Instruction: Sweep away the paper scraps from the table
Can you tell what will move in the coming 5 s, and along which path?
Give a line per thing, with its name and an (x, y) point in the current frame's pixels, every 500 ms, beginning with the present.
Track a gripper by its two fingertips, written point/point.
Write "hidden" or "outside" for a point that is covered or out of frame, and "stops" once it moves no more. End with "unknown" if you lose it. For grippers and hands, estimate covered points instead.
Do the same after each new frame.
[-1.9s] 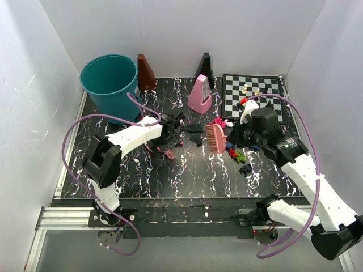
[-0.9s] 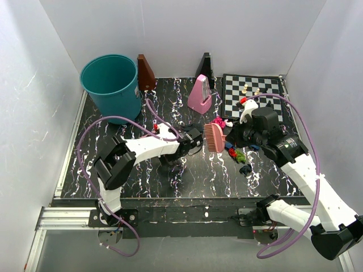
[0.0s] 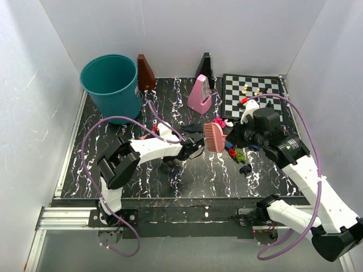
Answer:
pink dustpan: (157, 143) (157, 143) (157, 143) (157, 138) (160, 122) (152, 82) (126, 59) (121, 64) (125, 56) (130, 49) (126, 91)
pink hand brush: (216, 138) (216, 138) (215, 138) (216, 138) (218, 136) (219, 135) (220, 135) (220, 135) (208, 134) (195, 132) (158, 119)
robot's left gripper: (162, 155)/(170, 149) (164, 153)/(168, 151) (158, 156)/(162, 153) (160, 152)/(164, 150) (167, 134)/(173, 132) (161, 100)/(168, 99) (123, 77)/(128, 74) (121, 81)/(121, 76) (114, 68)/(112, 63) (127, 72)/(127, 68) (121, 116)/(125, 114)
robot's right gripper: (227, 137)/(228, 137) (227, 137)/(228, 137) (227, 137)/(227, 137) (227, 137)/(228, 137) (229, 136)/(230, 136) (231, 135)/(232, 135) (231, 135)/(231, 135) (231, 136)/(231, 135) (229, 137)/(229, 137) (206, 129)/(207, 129) (169, 112)/(169, 113)

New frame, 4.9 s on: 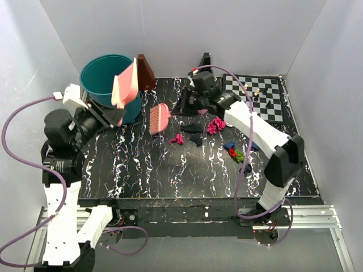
pink dustpan: (126, 87) (126, 108) (129, 114) (141, 119) (156, 126) (167, 131) (168, 132) (167, 134) (168, 136) stops
pink hand brush: (161, 118) (157, 124) (178, 126) (208, 121) (232, 132) (247, 157) (246, 157) (252, 133) (263, 142) (245, 134) (246, 156)
small blue paper scrap: (154, 131) (155, 131) hidden hidden (191, 129) stops
small pink paper scrap: (178, 139) (178, 139) (182, 139) (191, 138) stops
long black paper scrap: (193, 128) (193, 128) (196, 128) (202, 126) stops
blue paper scrap: (229, 146) (229, 146) (229, 146) (229, 146) (229, 146) (229, 146) (228, 145) (225, 139) stops
red paper scrap: (232, 152) (232, 152) (232, 152) (232, 152) (232, 152) (232, 152) (230, 151) (222, 147) stops
green paper scrap: (240, 156) (240, 156) (240, 156) (240, 156) (240, 156) (240, 156) (239, 155) (234, 148) (234, 147) (232, 144) (232, 144)
dark blue paper scrap: (254, 146) hidden hidden (254, 146) (254, 146) hidden hidden (254, 146) (250, 143) (227, 131) (226, 130)
round black paper scrap: (246, 169) (246, 169) (246, 169) (246, 169) (245, 169) (244, 169) (240, 167) (230, 163) stops
robot's left gripper: (121, 111)/(125, 108) (121, 130)/(125, 128) (123, 134)/(127, 132) (133, 136)/(137, 134) (153, 145)/(158, 144) (158, 149)/(163, 149) (155, 148)/(160, 149) (155, 149)/(160, 150) stops
robot's right gripper: (172, 113)/(173, 113) (162, 122)/(163, 122) (191, 120)/(192, 120) (209, 102)/(210, 102) (255, 144)/(256, 144) (258, 155)/(259, 155) (249, 150)/(249, 151) (265, 122)/(266, 122) (261, 135)/(262, 135) (253, 122)/(254, 122) (248, 150)/(249, 151)

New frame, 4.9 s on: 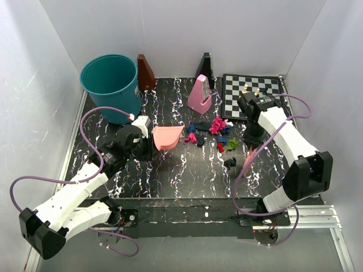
pink dustpan: (167, 138) (168, 140) (189, 160) (195, 173) (198, 172) (197, 170) (198, 166) (196, 163) (199, 163) (203, 171) (203, 172)
pink hand brush: (249, 159) (228, 136) (246, 135) (241, 136) (215, 126) (224, 129) (208, 143) (217, 134) (228, 131) (225, 138) (225, 135)
small blue paper scrap: (191, 129) (191, 129) (191, 129) (191, 129) (180, 129) stops
long black paper scrap: (202, 126) (202, 126) (202, 126) (202, 126) (186, 115) stops
black paper scrap: (200, 140) (200, 140) (200, 140) (200, 140) (194, 142) (194, 142) hidden (192, 144) stops
crumpled pink paper scrap: (214, 129) (214, 129) (214, 129) (214, 129) (192, 124) stops
blue paper scrap: (222, 139) (221, 139) (221, 139) (221, 139) (204, 145) (203, 145) hidden (196, 155) (200, 156) (204, 165) (205, 165)
red paper scrap: (220, 147) (221, 148) (221, 147) (221, 146) (205, 155) (203, 154) hidden (191, 165) (194, 167) (197, 176) (198, 176)
green paper scrap: (232, 144) (231, 143) (231, 143) (231, 143) (210, 152) (209, 153) (208, 155) (212, 152) (221, 150) (221, 151) (215, 155)
dark blue paper scrap: (226, 130) (226, 130) (226, 130) (225, 130) (195, 130) (195, 130) hidden (195, 130) stops
round black paper scrap: (230, 163) (213, 152) (210, 151) (210, 151) hidden hidden hidden hidden hidden hidden hidden
robot's left gripper: (154, 152)/(159, 152) (155, 153)/(160, 154) (171, 167)/(175, 170) (175, 177)/(178, 181) (179, 175)/(183, 179) (179, 174)/(183, 178) (179, 172)/(184, 175) (176, 171)/(180, 175) (179, 170)/(183, 174) (183, 180)/(187, 184) (183, 178)/(187, 182)
robot's right gripper: (252, 149)/(253, 150) (232, 129)/(233, 129) (253, 129)/(254, 129) (241, 127)/(242, 126) (217, 122)/(218, 121) (225, 121)/(226, 121) (202, 145)/(202, 145) (220, 130)/(221, 129) (229, 125)/(230, 125) (228, 132)/(229, 132) (218, 135)/(219, 135)

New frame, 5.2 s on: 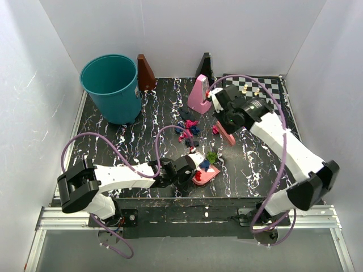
pink dustpan: (202, 171) (202, 168) (201, 163) (183, 121) (138, 80) (114, 58) (120, 60) (134, 88) (136, 102) (142, 106) (155, 114)
pink hand brush: (226, 133) (226, 137) (226, 135) (238, 140) (230, 140) (224, 138) (205, 129) (177, 114) (187, 115) (209, 123) (190, 132)
small blue paper scrap: (179, 129) (179, 129) (179, 129) hidden (179, 129) (179, 129) (179, 129) (179, 129) (186, 131) (201, 137) (200, 135)
small pink paper scrap: (186, 134) (186, 134) (186, 134) hidden (186, 134) (186, 134) (186, 134) (186, 134) (189, 136) (195, 140) (195, 140)
long black paper scrap: (186, 114) (186, 114) (186, 114) hidden (186, 114) (186, 114) (186, 114) (186, 115) (187, 116) hidden (211, 127)
crumpled pink paper scrap: (191, 124) (191, 124) (191, 124) hidden (191, 124) (191, 124) (191, 124) (191, 124) (198, 128) (213, 138) (213, 138)
blue paper scrap: (204, 164) (202, 164) (200, 163) (180, 122) hidden hidden hidden hidden hidden hidden hidden
red paper scrap: (197, 176) (197, 173) (196, 169) (179, 129) hidden hidden hidden hidden hidden hidden hidden
green paper scrap: (212, 157) (208, 156) (203, 154) (177, 112) (129, 79) (107, 70) hidden hidden hidden hidden hidden
dark blue paper scrap: (195, 130) (195, 130) (195, 130) hidden (195, 130) (195, 130) (195, 130) (195, 130) (201, 136) (215, 148) (215, 148)
robot's left gripper: (183, 178)/(187, 182) (183, 178)/(187, 182) (181, 173)/(186, 177) (165, 139)/(171, 141) (131, 87)/(136, 86) (114, 83)/(112, 79) (117, 77)/(118, 73) (128, 114)/(132, 112) (129, 122)/(133, 120) (136, 125)/(139, 123) (147, 134)/(150, 134)
robot's right gripper: (228, 128)/(229, 128) (209, 145)/(209, 144) (230, 133)/(230, 133) (240, 134)/(240, 134) (234, 136)/(235, 136) (232, 139)/(233, 138) (216, 129)/(217, 129) (180, 106)/(181, 106) (193, 111)/(194, 111) (219, 116)/(220, 116) (193, 130)/(193, 130)

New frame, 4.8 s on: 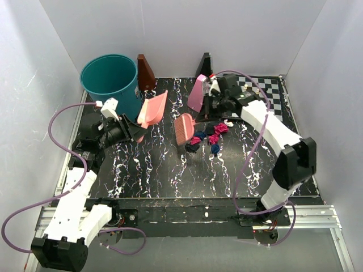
pink dustpan: (152, 112) (160, 119) (176, 135) (186, 152) (192, 165) (197, 164) (198, 163) (199, 161) (199, 159) (199, 156) (195, 150)
pink hand brush: (185, 128) (200, 139) (214, 124) (247, 125) (237, 138) (228, 127) (223, 119) (212, 122) (220, 133) (209, 146) (227, 135)
small blue paper scrap: (200, 135) hidden hidden (212, 127) (212, 127) (212, 128) (212, 128) (189, 134) (181, 135) stops
small pink paper scrap: (195, 140) hidden hidden (216, 134) (216, 134) (200, 138) (200, 138) (183, 141) (180, 142) stops
long black paper scrap: (211, 127) (211, 127) hidden (212, 121) (212, 121) (212, 121) (212, 121) (197, 128) (195, 130) stops
black paper scrap: (192, 147) hidden (218, 145) (218, 145) (218, 145) (207, 150) (207, 150) hidden hidden hidden hidden
large pink paper scrap: (221, 129) (221, 129) (223, 127) (222, 126) (221, 126) (221, 126) (222, 126) (202, 136) (198, 138) hidden (206, 146)
crumpled pink paper scrap: (213, 138) (213, 138) (222, 138) (222, 138) (222, 138) (207, 141) (206, 141) (193, 141) (190, 141) hidden (202, 150)
white paper scrap: (229, 123) (229, 123) (230, 123) (230, 123) hidden (230, 123) (230, 123) (212, 133) (208, 135) hidden hidden
dark blue paper scrap: (215, 148) (215, 148) (225, 152) (225, 152) (225, 152) (213, 155) (213, 155) (213, 154) (213, 153) hidden (197, 158)
robot's left gripper: (144, 130)/(147, 130) (151, 136)/(155, 136) (164, 149)/(169, 150) (169, 162)/(174, 165) (173, 171)/(177, 174) (179, 169)/(183, 173) (180, 168)/(184, 172) (180, 168)/(184, 171) (180, 166)/(184, 169) (181, 164)/(185, 167) (178, 160)/(183, 163)
robot's right gripper: (197, 121)/(197, 121) (208, 130)/(209, 130) (222, 118)/(223, 118) (247, 116)/(248, 116) (234, 130)/(235, 130) (226, 119)/(227, 119) (229, 111)/(229, 111) (212, 122)/(213, 122) (219, 129)/(220, 128) (208, 139)/(208, 139) (231, 131)/(232, 131)

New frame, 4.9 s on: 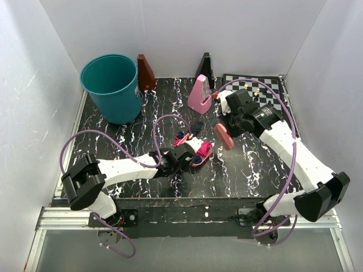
pink dustpan: (195, 151) (197, 142) (191, 122) (157, 91) (129, 62) (117, 62) (109, 43) (132, 51) (131, 86) (145, 94) (166, 115)
pink hand brush: (225, 135) (242, 133) (242, 138) (239, 136) (234, 134) (234, 134) (228, 135) (192, 121) (178, 130) (205, 135) (198, 128)
small blue paper scrap: (181, 135) hidden hidden (181, 135) (181, 135) (181, 135) (181, 135) (181, 135) (181, 136) (209, 142) (208, 141)
small pink paper scrap: (179, 142) hidden hidden (179, 142) (179, 142) (179, 142) (179, 142) (179, 142) (179, 142) (203, 149) (203, 147)
long black paper scrap: (195, 130) (195, 130) hidden (195, 130) (195, 130) (195, 130) (195, 130) (195, 130) (195, 130) (212, 135) (211, 133)
black paper scrap: hidden hidden hidden (151, 94) (124, 67) hidden hidden hidden hidden hidden hidden
large pink paper scrap: (205, 147) (210, 136) (210, 147) (212, 150) stops
crumpled pink paper scrap: (202, 152) (203, 142) (198, 120) (164, 86) (132, 57) (108, 73) hidden hidden hidden hidden hidden
white paper scrap: hidden hidden hidden (202, 136) (202, 136) (202, 136) (202, 136) (202, 136) (202, 136) (220, 142) (221, 143)
dark blue paper scrap: (197, 159) (198, 152) (191, 132) (160, 97) (132, 64) hidden hidden hidden hidden hidden hidden
robot's left gripper: (178, 161)/(183, 165) (179, 155)/(183, 158) (174, 140)/(179, 143) (138, 107)/(144, 108) (121, 81)/(126, 79) (118, 82)/(117, 77) (111, 66)/(108, 62) (127, 79)/(129, 78) (127, 111)/(131, 110) (138, 116)/(141, 116) (154, 133)/(158, 134)
robot's right gripper: (229, 132)/(230, 131) (242, 126)/(243, 126) (244, 132)/(245, 132) (242, 133)/(242, 133) (239, 133)/(240, 133) (239, 133)/(240, 133) (234, 133)/(235, 133) (200, 116)/(200, 116) (184, 121)/(184, 121) (214, 128)/(214, 128) (207, 121)/(208, 121)

